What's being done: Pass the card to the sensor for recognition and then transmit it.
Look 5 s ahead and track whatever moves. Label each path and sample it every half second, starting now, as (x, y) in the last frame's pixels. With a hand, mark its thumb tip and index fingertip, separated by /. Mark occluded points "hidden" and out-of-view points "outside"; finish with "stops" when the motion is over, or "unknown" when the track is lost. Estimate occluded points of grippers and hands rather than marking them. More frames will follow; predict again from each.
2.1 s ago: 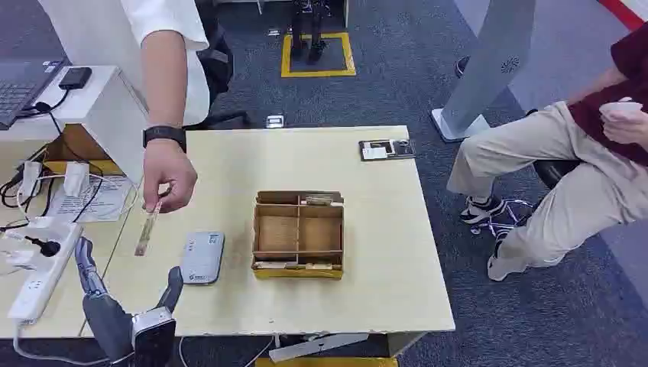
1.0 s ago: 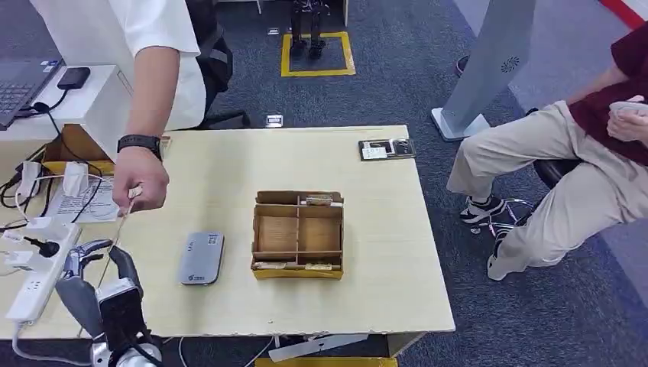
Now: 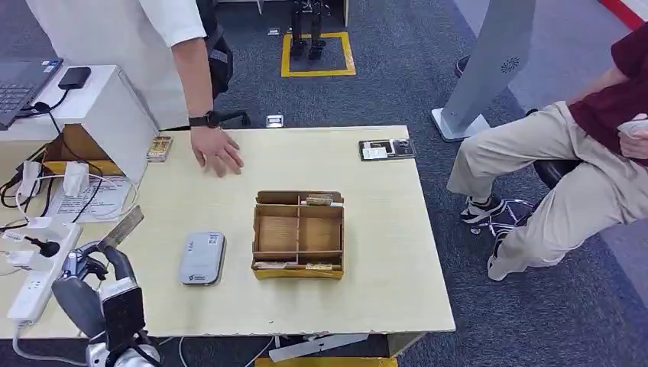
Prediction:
yellow patterned card: (120, 229) (85, 237) (78, 237) (136, 240) (184, 245) (189, 247) (178, 251) (159, 253) (171, 260) (191, 267) (197, 269)
gray robot hand: (106, 248)/(101, 243) (71, 253)/(69, 245) (70, 251)/(72, 242) (126, 252)/(129, 245) (172, 256)/(175, 250) (178, 259)/(181, 252) (170, 260)/(171, 253) (154, 261)/(154, 255) (163, 267)/(164, 261) (180, 274)/(180, 267) (188, 278)/(187, 271)
human hand with watch on the left: (202, 164)/(222, 174) (199, 145)/(218, 157) (193, 143)/(216, 154) stops
human hand on the right: (635, 119)/(621, 136) (636, 134)/(620, 149) (621, 140)/(606, 151) (606, 139)/(592, 150) (599, 143)/(585, 153) (602, 150)/(588, 160) (609, 158)/(597, 169) (608, 161)/(596, 172) (603, 163)/(591, 175) (597, 166)/(585, 178) (595, 166)/(584, 178)

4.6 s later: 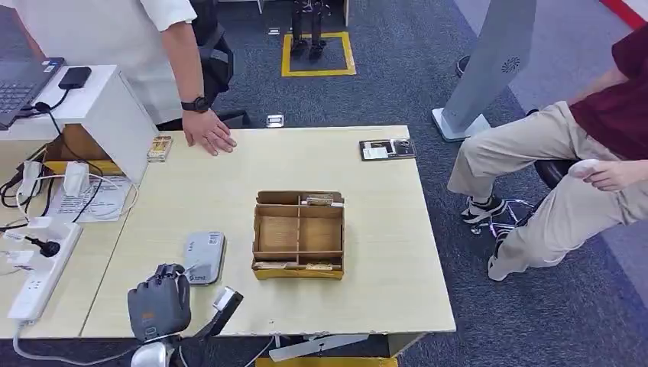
yellow patterned card: (195, 269) (198, 269) (200, 269) (201, 270) (200, 269) (182, 257) (155, 238) (128, 220) (154, 189) (181, 157) (184, 151)
gray robot hand: (183, 276)/(183, 269) (189, 278)/(188, 272) (194, 281)/(193, 275) (198, 283)/(197, 277) (200, 275)/(200, 269) (182, 262)/(181, 256) (149, 248)/(146, 242) (115, 235)/(111, 229) (128, 227)/(85, 209) (141, 219)/(58, 189) (172, 232)/(96, 195)
human hand with watch on the left: (190, 144)/(216, 154) (191, 144)/(216, 154) (191, 144)/(216, 154) (185, 148)/(205, 160) (179, 151)/(192, 166) (168, 160)/(176, 177) (152, 175)/(156, 193) (136, 191)/(136, 208) (161, 169)/(163, 181) (186, 147)/(191, 154) (179, 148)/(185, 153)
human hand on the right: (595, 166)/(584, 178) (595, 166)/(584, 178) (595, 165)/(584, 178) (594, 163)/(583, 174) (604, 147)/(593, 158) (605, 129)/(593, 138) (595, 114)/(582, 122) (584, 98)/(571, 106) (607, 95)/(594, 104) (629, 91)/(617, 101) (631, 90)/(619, 100)

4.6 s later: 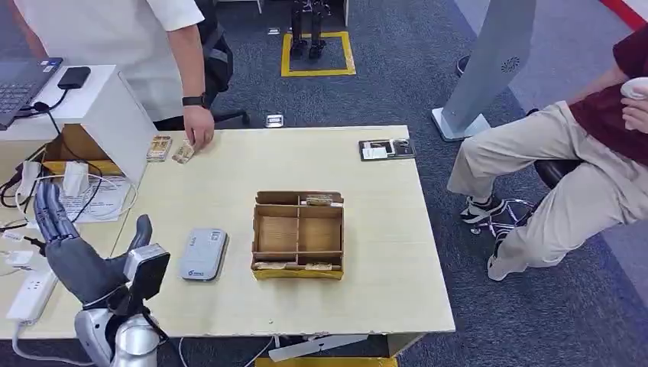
yellow patterned card: (186, 151) (184, 151) (181, 152) (178, 152) (178, 153) (178, 154) hidden hidden hidden hidden (161, 148)
stack of yellow cards: (159, 148) hidden hidden hidden hidden (179, 153) hidden hidden hidden hidden (161, 149)
gray robot hand: (144, 217)/(53, 186) (179, 236)/(107, 197) (214, 255)/(161, 209) (249, 274)/(216, 221) (272, 287)/(258, 232) (287, 295)/(292, 238) (277, 285)/(290, 230) (278, 280)/(291, 230) (279, 267)/(283, 256) (285, 265)/(289, 256) (289, 269)/(293, 261)
human hand with watch on the left: (191, 143)/(196, 149) (176, 149)/(182, 154) (160, 155)/(167, 160) (145, 161)/(153, 165) (159, 160)/(168, 164) (165, 159)/(174, 163) (146, 160)/(153, 163) (146, 159)/(154, 162) (147, 157)/(155, 161) (147, 156)/(156, 161) (152, 149)/(161, 156)
human hand on the right: (634, 90)/(622, 100) (630, 90)/(619, 100) (626, 90)/(616, 100) (623, 89)/(613, 99) (617, 84)/(606, 94) (612, 80)/(601, 89) (608, 79)/(596, 88) (600, 85)/(588, 94) (591, 90)/(579, 100) (588, 89)/(577, 98) (604, 70)/(594, 82)

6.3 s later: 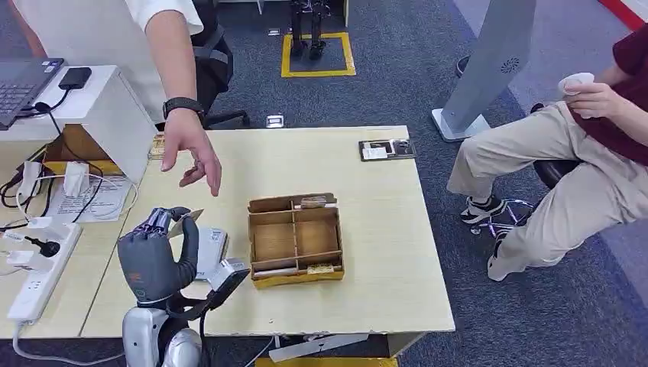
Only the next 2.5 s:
tan printed card: (184, 223) (168, 211) (171, 204) (177, 187) (180, 164) (182, 140)
gray robot hand: (188, 217)/(188, 211) (171, 204)/(169, 198) (174, 203)/(156, 183) (170, 214)/(123, 186) (156, 229)/(78, 205) (142, 243)/(32, 223)
human hand with watch on the left: (165, 169)/(182, 185) (167, 195)/(178, 204) (173, 197)/(180, 204) (169, 185)/(175, 191) (160, 165)/(166, 171) (150, 145)/(156, 151)
human hand on the right: (578, 84)/(565, 90) (579, 83)/(565, 89) (601, 80)/(586, 88) outside outside outside

